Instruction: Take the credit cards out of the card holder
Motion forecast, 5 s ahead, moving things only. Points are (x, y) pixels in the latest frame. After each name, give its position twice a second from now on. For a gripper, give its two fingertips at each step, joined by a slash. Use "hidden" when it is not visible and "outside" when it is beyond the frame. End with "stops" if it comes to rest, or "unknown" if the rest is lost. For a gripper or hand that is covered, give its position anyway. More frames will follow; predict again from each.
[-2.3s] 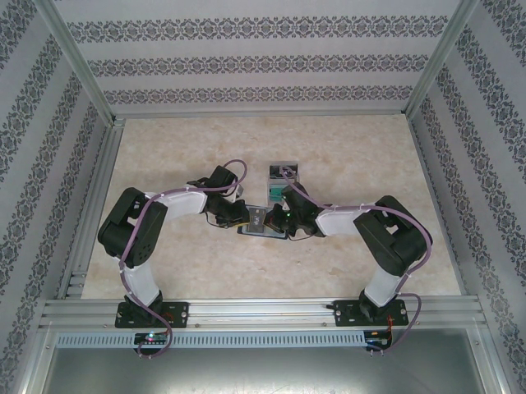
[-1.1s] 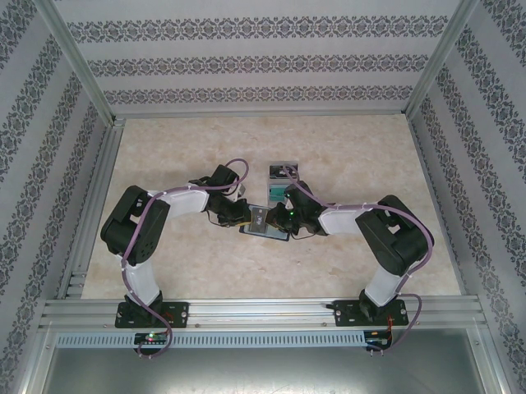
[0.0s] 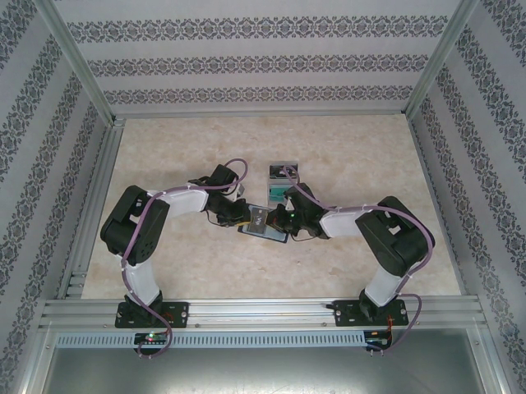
black VIP card: (258, 221) (262, 222) (261, 221) (265, 221) (280, 216) (290, 190) (286, 172) stops
robot's left gripper: (247, 223)/(250, 222) (247, 223)/(249, 222) (248, 223)/(249, 222) (248, 223)/(249, 222) (248, 222)/(249, 222) (242, 214)/(252, 210) (220, 201)/(243, 191) (203, 204)/(227, 193) (200, 207)/(224, 196) stops
robot's right gripper: (266, 223)/(266, 223) (270, 223)/(271, 223) (267, 223)/(270, 225) (272, 223)/(272, 223) (285, 222)/(285, 222) (298, 189)/(299, 189) (293, 162)/(294, 162) (288, 170)/(289, 170) stops

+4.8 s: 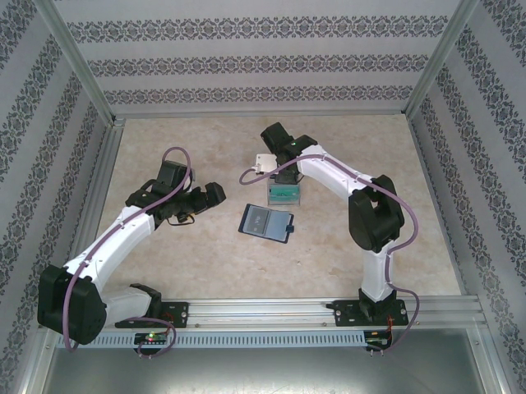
robot's left gripper: (198, 209)/(222, 198) (197, 210)/(221, 198) (196, 210)/(220, 198) (196, 211)/(220, 199) (213, 212)/(230, 203) (240, 218)/(250, 214) (246, 223)/(257, 219) (246, 225)/(258, 221) (245, 223)/(258, 219) (254, 226)/(268, 222) (255, 223)/(274, 218)
robot's right gripper: (286, 171)/(286, 171) (285, 175)/(286, 172) (284, 174)/(286, 167) (289, 168)/(292, 161) (290, 162)/(293, 160) (288, 219)/(293, 219) (285, 229)/(292, 230) (284, 228)/(291, 230) (284, 228)/(291, 230) (284, 229)/(291, 230) (290, 228)/(297, 230)

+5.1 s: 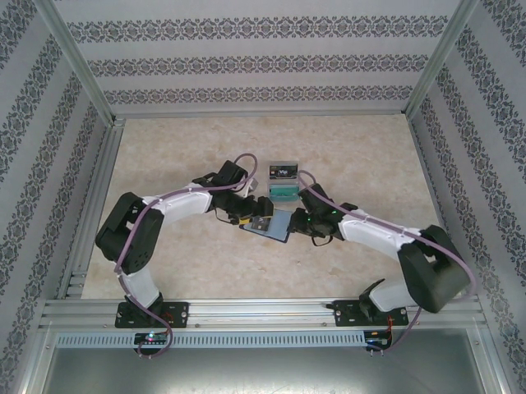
robot's left gripper: (253, 220)/(272, 215) (250, 215)/(255, 214) (248, 220)/(253, 219) stops
robot's right gripper: (294, 224)/(301, 226) (276, 215)/(281, 217) (266, 219)/(268, 220) stops

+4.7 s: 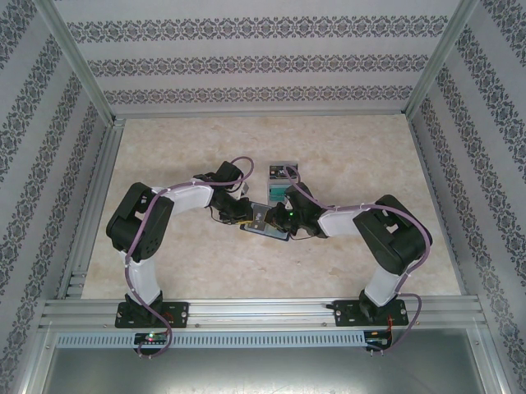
black VIP card: (259, 218) (259, 218) (261, 218) (262, 219) (265, 220) (265, 219) (263, 219) (275, 220) (290, 206) (290, 187) (286, 173)
robot's left gripper: (249, 222)/(252, 221) (249, 222)/(252, 221) (249, 222)/(252, 221) (249, 222)/(251, 221) (250, 222)/(251, 222) (250, 222)/(251, 222) (250, 222)/(251, 222) (250, 222)/(251, 222) (249, 222)/(252, 222) (229, 194)/(254, 188) (193, 191)/(221, 184)
robot's right gripper: (265, 220)/(267, 222) (265, 220)/(269, 223) (265, 220)/(267, 222) (270, 223)/(271, 223) (272, 220)/(275, 223) (272, 221)/(277, 224) (269, 222)/(272, 224) (280, 223)/(280, 223) (296, 214)/(297, 214) (302, 174)/(302, 174) (291, 167)/(291, 167)

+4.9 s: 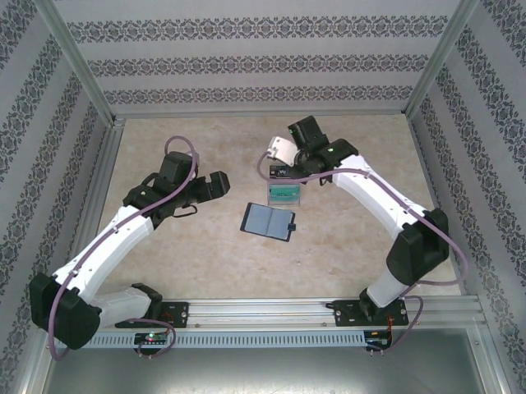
robot's left gripper: (197, 190)/(225, 183) (187, 194)/(215, 186) (183, 195)/(212, 186) (182, 195)/(210, 186) (181, 195)/(209, 186) (181, 196)/(209, 186) (181, 197)/(209, 188) (174, 195)/(203, 186) (145, 198)/(175, 192) (143, 192)/(171, 187) (157, 186)/(184, 186)
robot's right gripper: (293, 164)/(293, 163) (290, 172)/(290, 171) (288, 173)/(288, 173) (287, 175)/(287, 173) (286, 170)/(286, 163) (286, 165)/(288, 158) (281, 168)/(286, 154) (290, 175)/(312, 154) (341, 189)/(372, 191) (351, 181)/(380, 185) (345, 179)/(374, 182)

